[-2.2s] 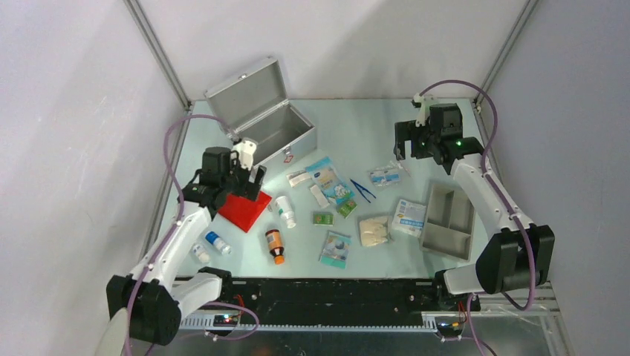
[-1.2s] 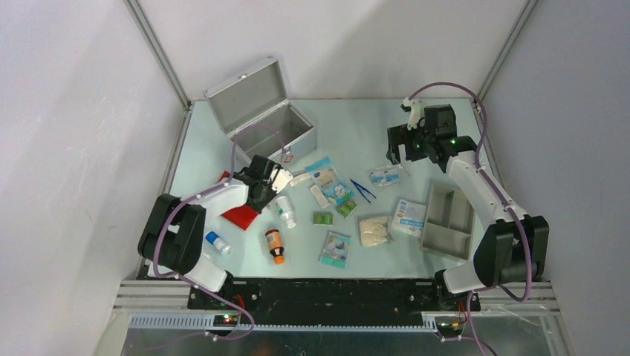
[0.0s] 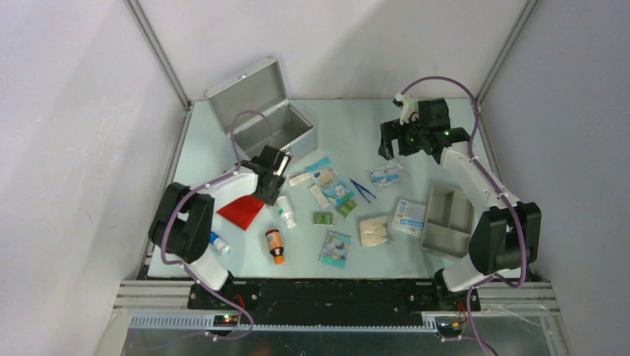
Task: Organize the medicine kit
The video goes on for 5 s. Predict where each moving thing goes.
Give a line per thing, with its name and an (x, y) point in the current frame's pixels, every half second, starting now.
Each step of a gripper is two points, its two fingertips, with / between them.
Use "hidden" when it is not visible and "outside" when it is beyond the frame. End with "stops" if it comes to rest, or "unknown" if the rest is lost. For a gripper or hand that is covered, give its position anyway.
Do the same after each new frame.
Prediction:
red first aid pouch: (238, 202) (238, 202) (236, 201) (241, 190) (265, 162) (283, 141) (286, 134) (288, 131) (300, 148) (302, 136) (303, 133)
robot's left gripper: (249, 193)/(266, 200) (260, 196)/(263, 197) (262, 194)/(262, 194) (255, 168)/(255, 168) (266, 135)/(266, 135) (286, 120)/(286, 120) (290, 115)/(290, 115) (286, 103)/(289, 117) (293, 102)/(299, 126) (295, 112)/(311, 131) (298, 118)/(314, 133)
robot's right gripper: (379, 152)/(401, 145) (379, 152)/(401, 145) (380, 152)/(402, 145) (373, 149)/(391, 140) (346, 127)/(351, 114) (319, 127)/(319, 110) (314, 135)/(311, 119) (313, 131)/(313, 131) (316, 132)/(316, 132) (317, 118)/(317, 118) (318, 116)/(318, 116)

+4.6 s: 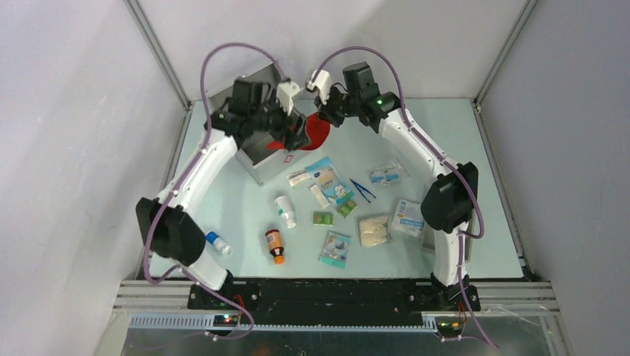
red first aid pouch: (302, 134) (303, 133) (306, 132) (302, 130) (285, 131) (274, 132) (269, 132) (275, 134) (301, 123) (313, 129) (320, 132)
large blue packet: (330, 182) (330, 182) (330, 182) (330, 182) (330, 182) (330, 182) (330, 181) (333, 151) (310, 121) (306, 116) (310, 125)
robot's left gripper: (294, 122)/(311, 140) (298, 116)/(313, 131) (306, 124)/(306, 124) (296, 124)/(296, 124) (274, 124)/(274, 124) (262, 125)/(262, 125) (258, 127)/(258, 127) (269, 131)/(269, 131) (298, 118)/(298, 118) (316, 129)/(316, 129) (316, 129)/(316, 129)
robot's right gripper: (317, 117)/(317, 117) (318, 117)/(318, 117) (319, 121)/(319, 121) (339, 115)/(353, 104) (333, 163)/(344, 155) (328, 184)/(338, 175) (334, 182)/(334, 182) (340, 153)/(340, 153) (323, 120)/(323, 120) (313, 104)/(313, 104) (322, 124)/(322, 124)

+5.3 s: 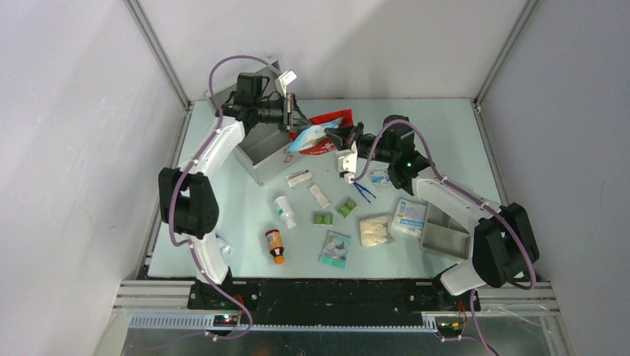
red first aid pouch: (323, 132) (322, 133) (322, 138) (322, 142) (322, 143) (324, 143) (323, 144) (321, 142) (321, 142) (322, 143) (317, 139)
large blue packet: (315, 135) (315, 137) (316, 140) (318, 143) (318, 144) (318, 145) (315, 149) hidden hidden (323, 149) (318, 146)
robot's right gripper: (325, 131)/(325, 131) (327, 130)/(327, 130) (338, 141)/(337, 139) (341, 150)/(339, 129) (328, 146)/(329, 136) (323, 151)/(324, 144) (319, 151)/(319, 151) (322, 145)/(322, 145) (326, 144)/(326, 144) (323, 152)/(322, 134) (356, 133)/(367, 122)

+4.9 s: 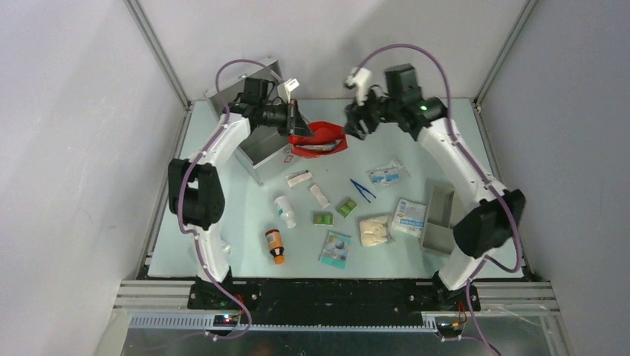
red first aid pouch: (318, 140) (312, 137) (308, 139) (307, 136) (306, 135) (306, 134) (305, 133) (306, 134) (310, 137) (320, 140) (324, 142)
large blue packet: (318, 147) (314, 145) (310, 146) (309, 143) (308, 142) (308, 141) (307, 140) (308, 141) (312, 144) (320, 145) (323, 147)
clear bag of wipes: (387, 175) (387, 175) (387, 176) (385, 177) (385, 179) (385, 179) (383, 178) (368, 166) (328, 134) (322, 135) (321, 144)
robot's left gripper: (313, 135)/(313, 135) (308, 133)/(308, 133) (305, 135)/(305, 135) (302, 135)/(302, 135) (302, 130)/(302, 130) (302, 130)/(302, 130) (301, 130)/(301, 130) (303, 127)/(303, 127) (311, 131)/(311, 131) (319, 134)/(319, 134) (326, 136)/(326, 136)
robot's right gripper: (344, 131)/(352, 117) (392, 175)/(408, 178) (390, 170)/(402, 173) (391, 170)/(393, 171) (388, 162)/(396, 162) (389, 185)/(386, 172) (393, 186)/(387, 176) (384, 173)/(384, 173) (338, 138)/(338, 138) (326, 140)/(326, 140) (329, 152)/(329, 152)

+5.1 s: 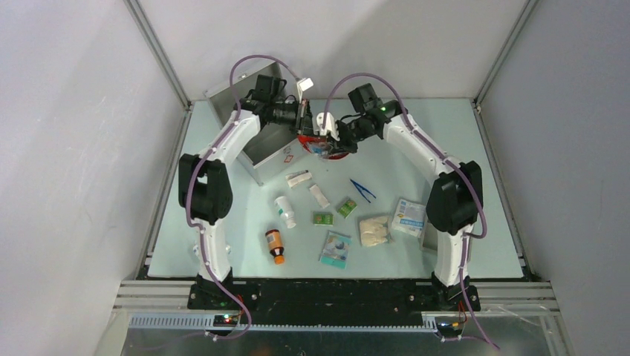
red first aid pouch: (325, 143) (326, 142) (332, 149) (331, 151) (330, 147) (329, 144) (330, 143) (322, 132) (312, 117) stops
large blue packet: (323, 148) (324, 148) (332, 148) (331, 151) (330, 151) (329, 149) (330, 148) (324, 138) (314, 123) stops
clear bag of wipes: (321, 146) (323, 146) (332, 146) (331, 149) (330, 150) (327, 149) (329, 147) (323, 136) (313, 121) stops
blue tweezers: (362, 190) (362, 190) (362, 190) (362, 190) (362, 190) (362, 190) (362, 190) (362, 190) (361, 191) (359, 190) (355, 175)
robot's left gripper: (326, 136)/(326, 136) (327, 137)/(327, 137) (330, 141)/(330, 141) (329, 142)/(329, 142) (329, 141)/(329, 141) (328, 139)/(328, 139) (327, 136)/(327, 136) (321, 128)/(321, 128) (306, 108)/(306, 108) stops
robot's right gripper: (329, 152)/(329, 152) (333, 150)/(334, 149) (336, 141)/(338, 138) (331, 151)/(333, 145) (330, 143)/(334, 137) (325, 152)/(329, 147) (328, 137)/(336, 127) (361, 173)/(365, 167) (357, 195)/(364, 186) (357, 194)/(361, 188) (357, 177)/(358, 176)

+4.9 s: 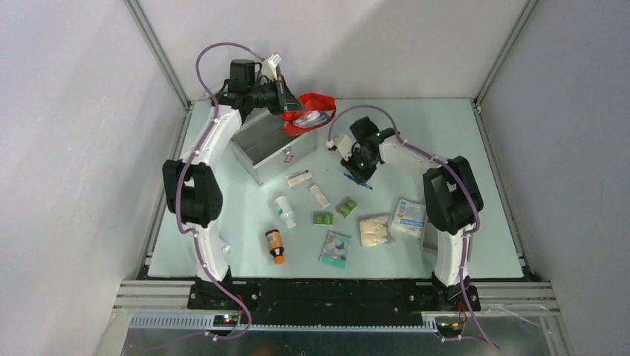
red first aid pouch: (310, 114) (318, 126) (324, 129) (326, 130) (327, 130) (327, 129) (330, 129) (330, 129) (331, 132) (331, 119) (331, 105)
large blue packet: (312, 120) (320, 132) hidden hidden hidden (328, 135) (331, 135) (330, 136) (331, 133) hidden hidden
clear bag of wipes: (311, 118) (319, 130) hidden hidden hidden (327, 133) (330, 133) (329, 134) (330, 131) hidden hidden
blue tweezers: (358, 181) (330, 125) hidden hidden hidden (330, 135) (333, 136) (333, 136) (333, 131) hidden hidden
robot's left gripper: (305, 107)/(305, 107) (318, 119)/(318, 119) (327, 123)/(327, 123) (327, 124)/(327, 124) (327, 124)/(327, 124) (327, 122)/(327, 122) (327, 122)/(327, 122) (328, 124)/(328, 124) (322, 120)/(326, 119) (287, 101)/(297, 117) (304, 111)/(311, 122)
robot's right gripper: (358, 182)/(359, 181) (333, 129)/(333, 126) (321, 132)/(321, 130) (331, 137)/(331, 134) (333, 141)/(332, 133) (338, 138)/(340, 118) (363, 127)/(371, 107) (353, 146)/(356, 127) (353, 128)/(353, 128) (354, 121)/(354, 121) (352, 110)/(352, 110)

